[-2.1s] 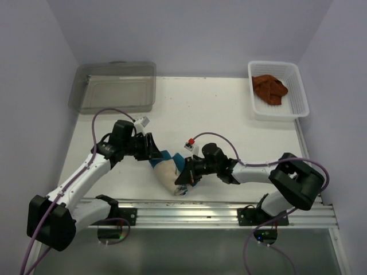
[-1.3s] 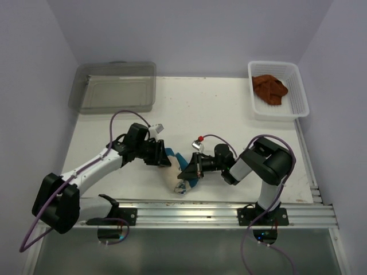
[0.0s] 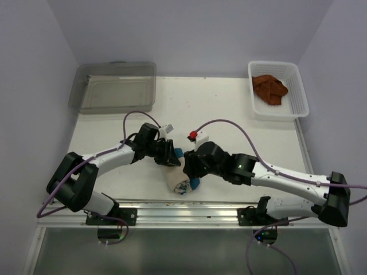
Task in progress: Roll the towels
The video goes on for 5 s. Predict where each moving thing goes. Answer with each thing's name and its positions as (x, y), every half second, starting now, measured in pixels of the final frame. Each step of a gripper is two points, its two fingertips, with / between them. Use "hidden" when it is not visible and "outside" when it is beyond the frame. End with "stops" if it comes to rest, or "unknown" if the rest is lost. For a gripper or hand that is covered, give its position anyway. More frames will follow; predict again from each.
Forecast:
beige and teal towel: (181, 171) (181, 171) (182, 171) (182, 169) (181, 165) (185, 166) (189, 166) (191, 166) stops
robot's left gripper: (176, 165)/(180, 164) (176, 165)/(180, 164) (176, 165)/(180, 164) (174, 163)/(179, 162) (167, 150)/(172, 150) (172, 158)/(178, 158) (182, 161)/(187, 162) (187, 161)/(192, 161) (191, 157)/(196, 157) (191, 151)/(197, 151) (174, 154)/(190, 153)
robot's right gripper: (184, 170)/(193, 165) (173, 185)/(185, 173) (171, 188)/(181, 176) (185, 180)/(186, 179) (183, 179)/(183, 178) (187, 179)/(187, 178) (193, 178)/(193, 177) (197, 179)/(202, 177) (203, 165)/(210, 162) (203, 174)/(208, 173) (202, 174)/(207, 172)

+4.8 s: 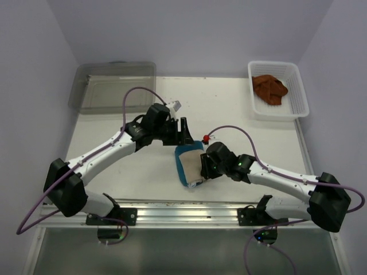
beige and teal towel: (192, 164) (192, 163) (192, 163) (192, 163) (184, 145) (170, 117) (157, 89) (143, 82) (134, 88) (134, 93) (134, 98)
robot's left gripper: (181, 144)/(194, 143) (172, 161)/(189, 160) (179, 165)/(194, 162) (186, 166)/(196, 163) (191, 164)/(193, 163) (186, 145)/(189, 144) (161, 100)/(163, 98) (133, 81)/(135, 80) (134, 93)/(135, 91) (135, 106)/(137, 104) (133, 101)/(135, 99)
robot's right gripper: (202, 174)/(207, 172) (201, 173)/(206, 171) (200, 174)/(205, 172) (197, 176)/(203, 173) (198, 165)/(210, 160) (216, 154)/(232, 151) (217, 151)/(233, 150) (211, 155)/(226, 153) (204, 159)/(218, 157) (201, 162)/(216, 160) (188, 156)/(202, 153)

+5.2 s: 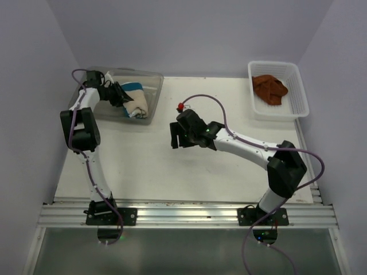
beige and teal towel: (134, 100) (127, 105) (127, 107) (137, 106) (146, 104) stops
clear gray plastic bin: (118, 95) (118, 97) (118, 101) (117, 105) (117, 108) stops
robot's left gripper: (131, 103)/(133, 101) (123, 108)/(125, 106) (124, 111)/(126, 109) (131, 110)/(133, 108) (143, 106)/(145, 104) (141, 108)/(146, 103) (136, 112)/(147, 103) (129, 109)/(142, 100) (128, 105)/(136, 99) (130, 106)/(130, 106) (138, 108)/(138, 108)
robot's right gripper: (172, 144)/(186, 142) (150, 119)/(162, 119) (153, 117)/(155, 117) (160, 112)/(161, 112) (160, 114)/(160, 114) (158, 119)/(164, 120) (158, 114)/(165, 115) (159, 116)/(167, 116) stops

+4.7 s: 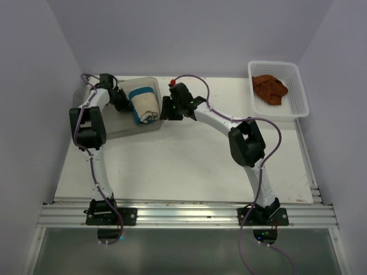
beige and teal towel: (144, 105) (146, 103) (148, 102) (148, 102) (147, 102) (147, 102) (148, 99) (148, 93) stops
clear gray plastic bin: (118, 108) (119, 107) (121, 106) (121, 106) (122, 107) (122, 107) (121, 103) (120, 95) (120, 92) stops
robot's left gripper: (135, 110)/(135, 110) (140, 103)/(140, 103) (138, 107)/(141, 105) (126, 109)/(132, 106) (114, 98)/(119, 96) (117, 138)/(121, 136) (121, 147)/(124, 146) (118, 130)/(121, 129) (113, 126)/(116, 124) (136, 119)/(142, 117) (160, 133)/(167, 133)
robot's right gripper: (161, 119)/(169, 119) (159, 118)/(166, 118) (159, 118)/(166, 118) (159, 117)/(167, 117) (165, 116)/(176, 116) (189, 127)/(200, 126) (198, 134)/(209, 133) (203, 135)/(216, 134) (212, 126)/(228, 126) (239, 96)/(257, 102) (246, 89)/(263, 96)

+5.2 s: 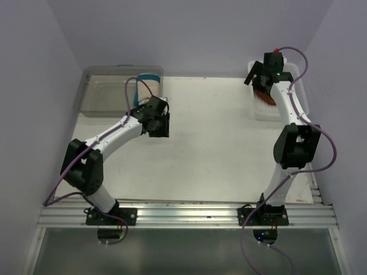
rust brown towel: (270, 89) (269, 89) (268, 89) (270, 89) (268, 89) (261, 78) (236, 92) (211, 143) (209, 162) stops
robot's left gripper: (161, 136)/(168, 136) (163, 136)/(171, 136) (164, 136)/(171, 136) (162, 132)/(169, 133) (162, 137)/(169, 137) (165, 135)/(171, 135) (156, 127)/(163, 126) (143, 125)/(151, 123) (153, 177)/(162, 175) (161, 183)/(171, 179) (168, 182)/(172, 181)
robot's right gripper: (249, 84)/(265, 92) (261, 88)/(271, 96) (269, 87)/(269, 87) (269, 63)/(282, 73) (267, 89)/(267, 90) (281, 60)/(281, 60) (260, 42)/(260, 42) (226, 146)/(238, 149) (233, 143)/(246, 147) (233, 145)/(246, 149) (233, 149)/(246, 152)

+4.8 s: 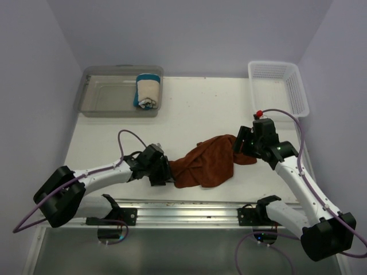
rust brown towel: (209, 162) (210, 162) (198, 159) (195, 158) (192, 158) (190, 158) (190, 158) (190, 158) (189, 157) (191, 136) (198, 103)
robot's left gripper: (166, 183)/(175, 180) (166, 168)/(166, 168) (155, 132)/(155, 132) (148, 136)/(148, 136) (146, 112)/(146, 112) (146, 115)/(146, 115) (137, 145)/(151, 141) (143, 143)/(147, 142) (146, 133)/(146, 133) (147, 126)/(147, 126) (114, 65)/(114, 65)
robot's right gripper: (233, 147)/(246, 151) (235, 149)/(248, 153) (238, 147)/(252, 150) (231, 144)/(237, 144) (239, 108)/(239, 108) (230, 143)/(244, 144) (232, 146)/(247, 148) (233, 155)/(248, 157) (240, 155)/(249, 158) (248, 147)/(249, 147) (285, 87)/(285, 87)

